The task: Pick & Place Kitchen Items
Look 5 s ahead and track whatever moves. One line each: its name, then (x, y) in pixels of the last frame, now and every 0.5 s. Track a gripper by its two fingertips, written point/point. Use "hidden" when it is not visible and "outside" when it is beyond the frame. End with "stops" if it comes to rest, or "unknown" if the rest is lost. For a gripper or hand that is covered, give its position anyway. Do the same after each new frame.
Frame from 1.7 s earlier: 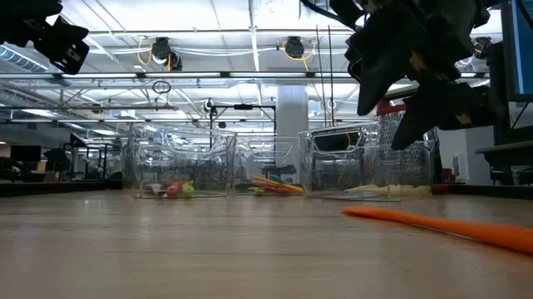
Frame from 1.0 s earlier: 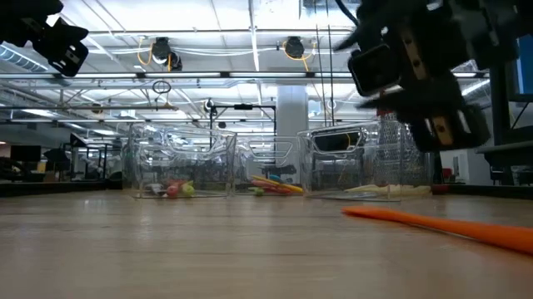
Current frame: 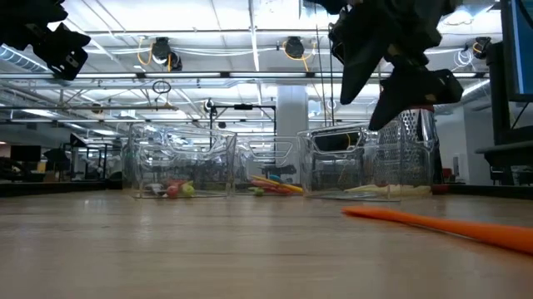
robot's left gripper: (88, 42)/(65, 19) (84, 43)/(59, 19) (81, 50)/(57, 25) (80, 51)/(56, 26) (80, 51)/(56, 26) (81, 51)/(57, 27) (84, 52)/(62, 28) (84, 52)/(62, 28) (85, 53)/(64, 29) (89, 56)/(71, 32) (89, 56)/(71, 32)
robot's right gripper: (347, 116)/(374, 139) (341, 187)/(368, 201) (343, 217)/(371, 227) (338, 217)/(368, 228) (338, 217)/(364, 227) (359, 201)/(381, 208) (363, 200)/(384, 208) (365, 218)/(387, 227) (363, 219)/(385, 228) (391, 266)/(413, 265) (400, 267)/(414, 265)

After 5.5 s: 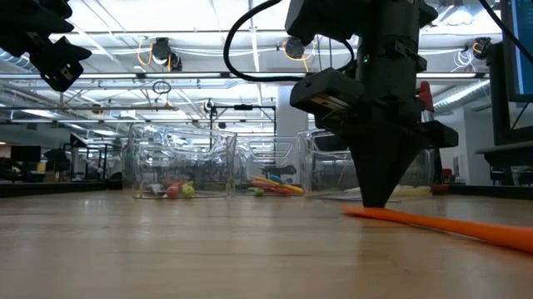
robot's left gripper: (89, 56)/(71, 32) (89, 56)/(71, 32) (89, 56)/(70, 33) (88, 57)/(70, 34) (88, 58)/(70, 35) (88, 58)/(69, 35) (87, 61)/(68, 38) (87, 62)/(69, 38) (87, 62)/(68, 39) stops
robot's right gripper: (411, 266)/(413, 266) (396, 233)/(396, 233) (379, 206)/(379, 206) (349, 191)/(378, 205) (337, 201)/(378, 218) (355, 250)/(399, 261) (383, 278)/(416, 273) (408, 286)/(425, 282) (402, 286)/(423, 282) (422, 283)/(440, 276) (432, 265)/(446, 259)

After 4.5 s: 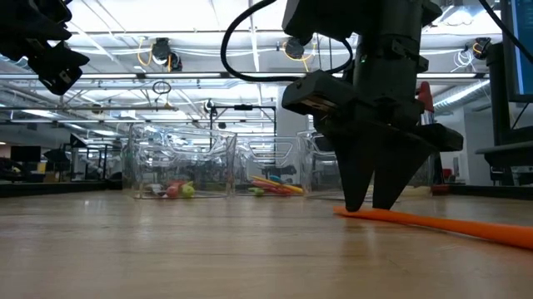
orange spatula: (442, 223) (446, 221) (449, 220) stops
robot's right gripper: (422, 283)/(440, 276) (432, 265)/(446, 259) (425, 250)/(437, 247) (428, 249)/(439, 246) (428, 249)/(437, 245) (445, 245)/(451, 240) (434, 243)/(441, 239) (414, 235)/(422, 232) (413, 235)/(421, 233) (405, 224)/(414, 223) (389, 186)/(409, 197)

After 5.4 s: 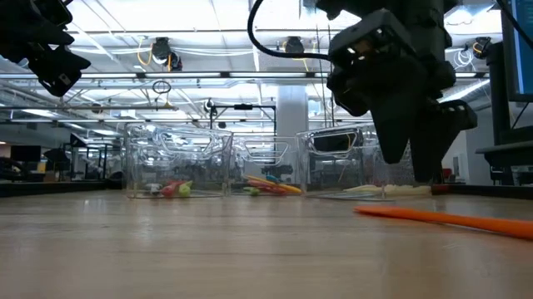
orange spatula: (450, 219) (449, 219) (448, 219) (444, 219) (440, 217) (437, 214) (430, 211) (423, 208) (424, 210) stops
robot's left gripper: (88, 67)/(71, 44) (89, 67)/(72, 45) (88, 67)/(72, 44) (88, 67)/(73, 44) (88, 67)/(73, 44) (88, 67)/(73, 43) (88, 67)/(73, 43) (91, 68)/(77, 45) (109, 29)/(96, 2) stops
robot's right gripper: (395, 180)/(425, 195) (400, 223)/(434, 235) (421, 291)/(457, 280) (417, 277)/(432, 274) (422, 277)/(426, 277) (394, 241)/(396, 241) (369, 209)/(370, 210) (360, 212)/(360, 212) (365, 229)/(365, 229) (358, 222)/(365, 224) (335, 177)/(357, 191)

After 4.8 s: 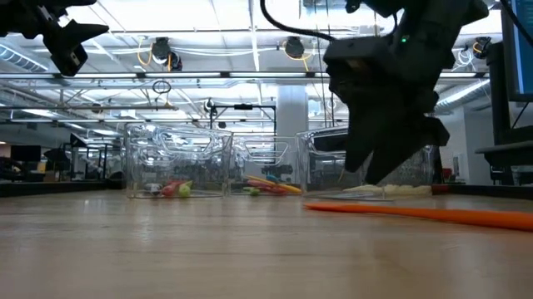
robot's left gripper: (108, 29)/(95, 3) (108, 29)/(95, 3) (108, 29)/(95, 3) (108, 29)/(95, 3) (109, 30)/(96, 3) (114, 47)/(104, 21) (116, 55)/(106, 31) (116, 55)/(106, 31) (116, 55)/(106, 31) (116, 55)/(106, 31) (115, 59)/(105, 35)
robot's right gripper: (351, 189)/(370, 198) (339, 178)/(361, 195) (330, 161)/(351, 184) (308, 133)/(328, 149) (304, 149)/(324, 152) (331, 206)/(347, 193) (315, 206)/(329, 195) (324, 210)/(334, 199) (335, 212)/(347, 206) (325, 212)/(339, 207) (331, 219)/(346, 213)

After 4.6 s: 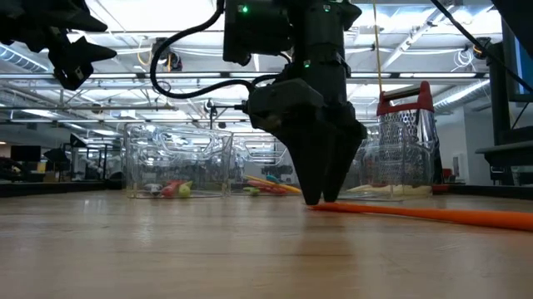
orange spatula: (426, 213) (425, 213) (425, 213) (428, 213) (424, 201) (400, 129) (365, 22) (268, 16) (273, 71) (275, 124) (278, 143)
robot's left gripper: (116, 56)/(106, 31) (115, 59)/(105, 35) (115, 59)/(106, 36) (115, 60)/(106, 36) (116, 60)/(108, 36) (117, 60)/(109, 37) (117, 60)/(108, 37) (118, 59)/(109, 35) (129, 56)/(126, 34) (132, 61)/(131, 41) (132, 61)/(131, 42)
robot's right gripper: (323, 216)/(339, 212) (332, 216)/(347, 211) (326, 210)/(342, 205) (355, 257)/(369, 247) (372, 266)/(380, 261) (344, 212)/(345, 213) (260, 32)/(261, 34) outside (274, 44)/(275, 45) (270, 101)/(271, 102) (268, 124)/(270, 125)

